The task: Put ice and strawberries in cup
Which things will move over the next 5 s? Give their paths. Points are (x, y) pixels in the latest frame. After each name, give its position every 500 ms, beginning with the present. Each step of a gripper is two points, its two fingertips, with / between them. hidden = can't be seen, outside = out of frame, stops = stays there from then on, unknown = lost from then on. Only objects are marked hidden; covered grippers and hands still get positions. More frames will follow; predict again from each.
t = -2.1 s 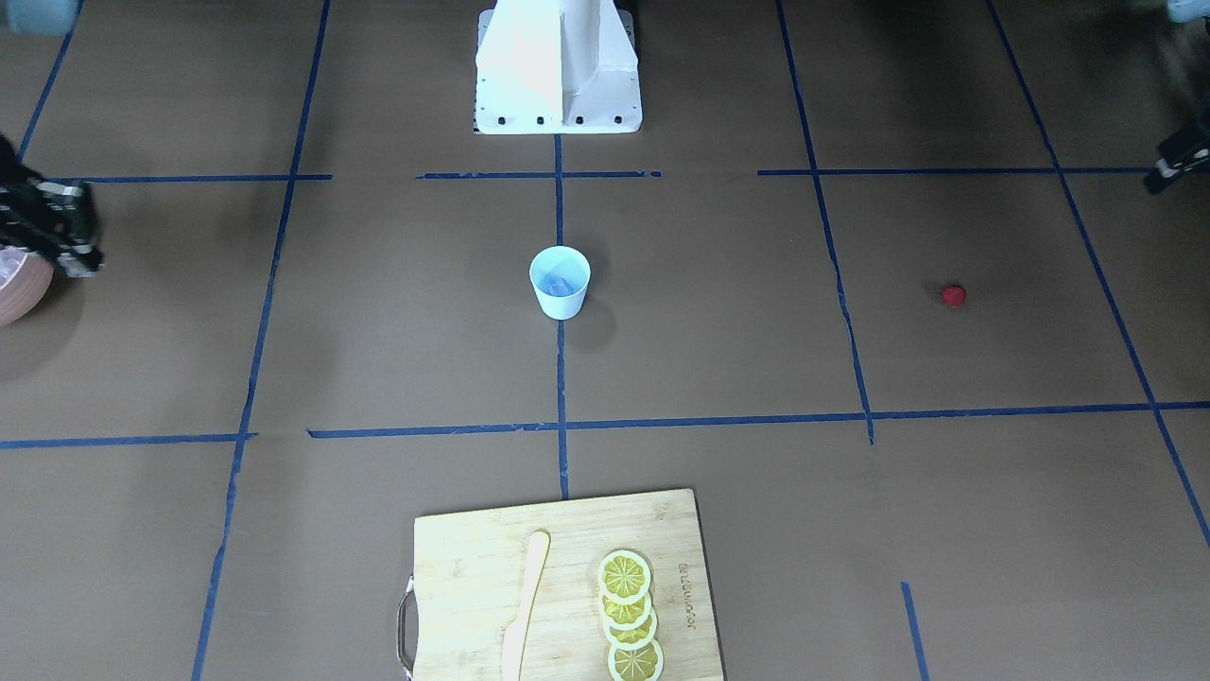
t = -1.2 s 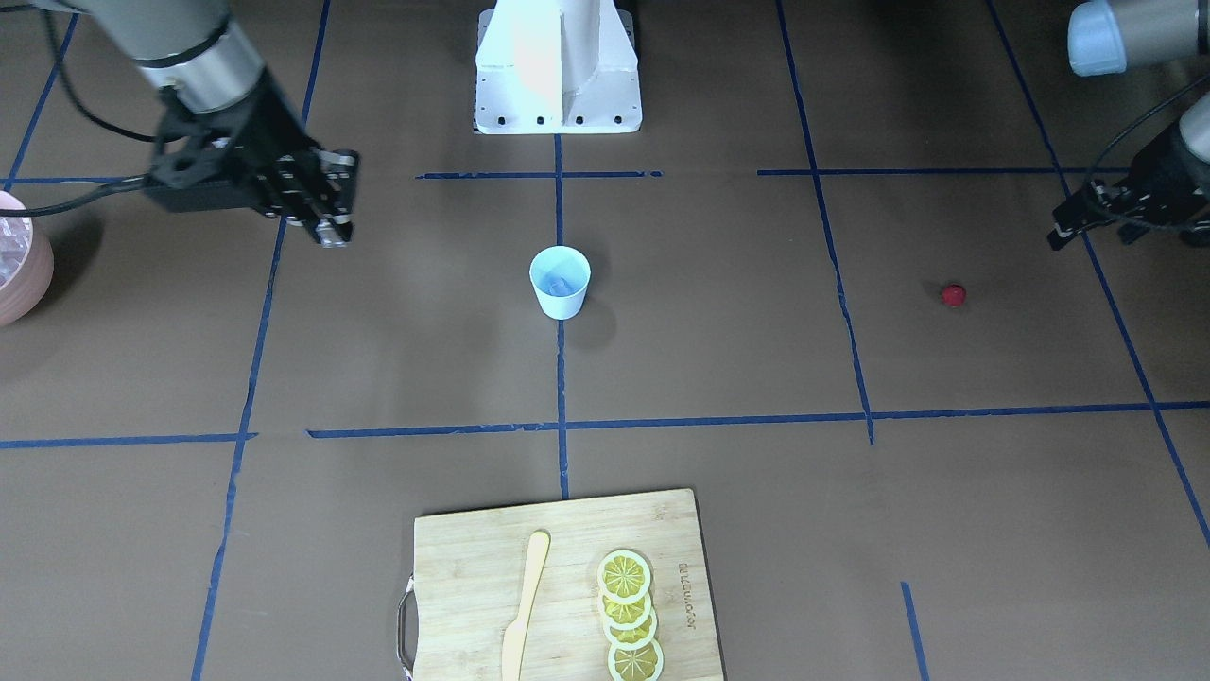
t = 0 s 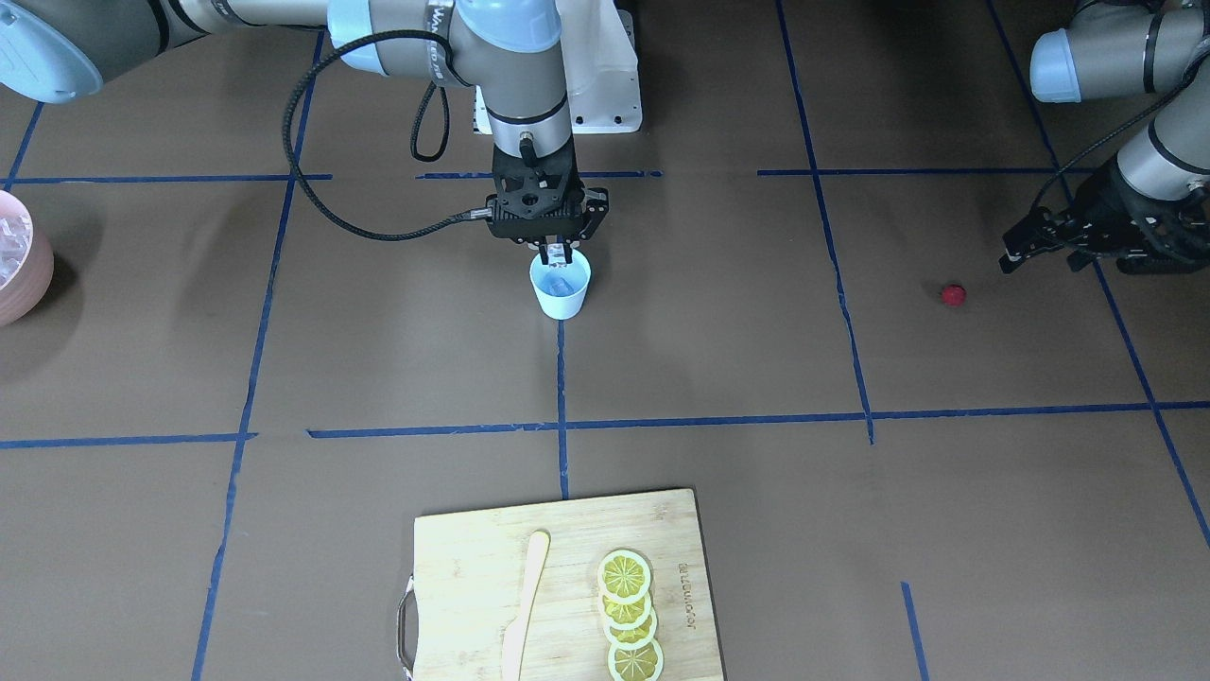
clear ice cube: (556, 253) (559, 265) (563, 277) stops
robot's left gripper: (1069, 266)/(1005, 268) (1068, 268)/(1004, 269) (1066, 269)/(1002, 270) (1062, 272)/(997, 272) (1036, 288)/(973, 290) (994, 301)/(938, 305) (984, 298)/(928, 302) (979, 297)/(924, 301) stops
robot's right gripper: (569, 263)/(550, 264) (571, 268)/(553, 269) (577, 268)/(548, 269) (598, 259)/(528, 260) (588, 253)/(514, 255) (538, 262)/(457, 268) (504, 269)/(420, 275) stops

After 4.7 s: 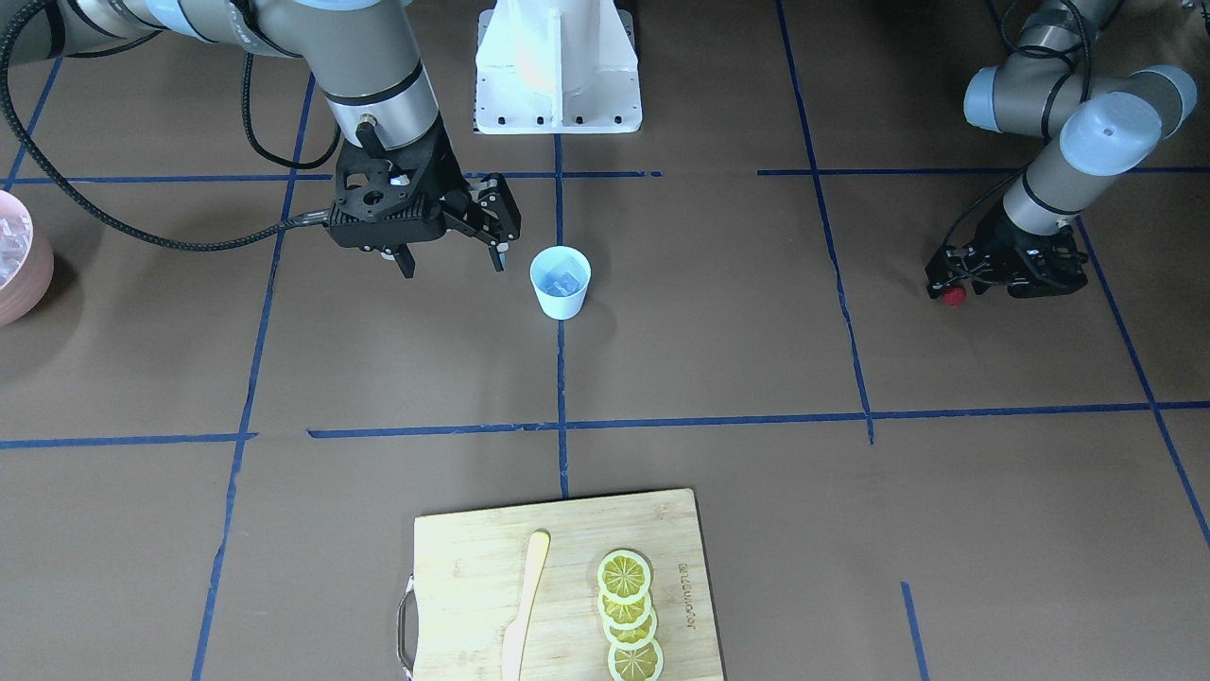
red strawberry: (953, 295) (953, 295) (953, 295) (953, 295) (955, 293) (955, 291) (932, 277) (821, 261) (668, 245) (590, 236) hidden
robot's left gripper: (974, 290)/(932, 294) (970, 292)/(927, 295) (970, 295)/(928, 298) (968, 296)/(930, 298) (960, 296)/(940, 298) (961, 290)/(942, 291) (914, 272)/(893, 275) (752, 248)/(729, 251) (636, 241)/(613, 244) (591, 240)/(568, 243) (575, 258)/(553, 261)
robot's right gripper: (498, 269)/(414, 276) (493, 272)/(410, 277) (490, 274)/(408, 279) (489, 274)/(407, 279) (490, 273)/(408, 278) (489, 269)/(408, 275) (420, 260)/(336, 270) (205, 291)/(111, 302) outside outside outside

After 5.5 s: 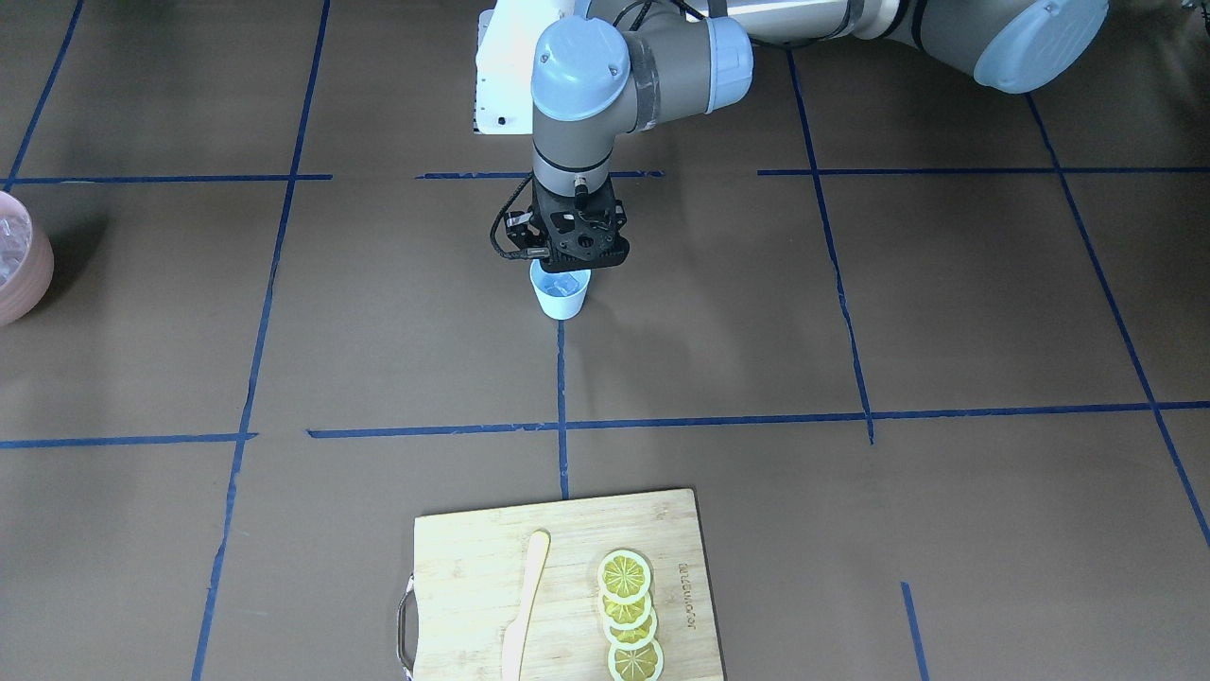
robot's left gripper: (576, 261)/(550, 264) (601, 257)/(536, 265) (709, 260)/(634, 265) (875, 275)/(794, 274) (1074, 290)/(986, 285) outside/(1166, 281) outside outside outside stops

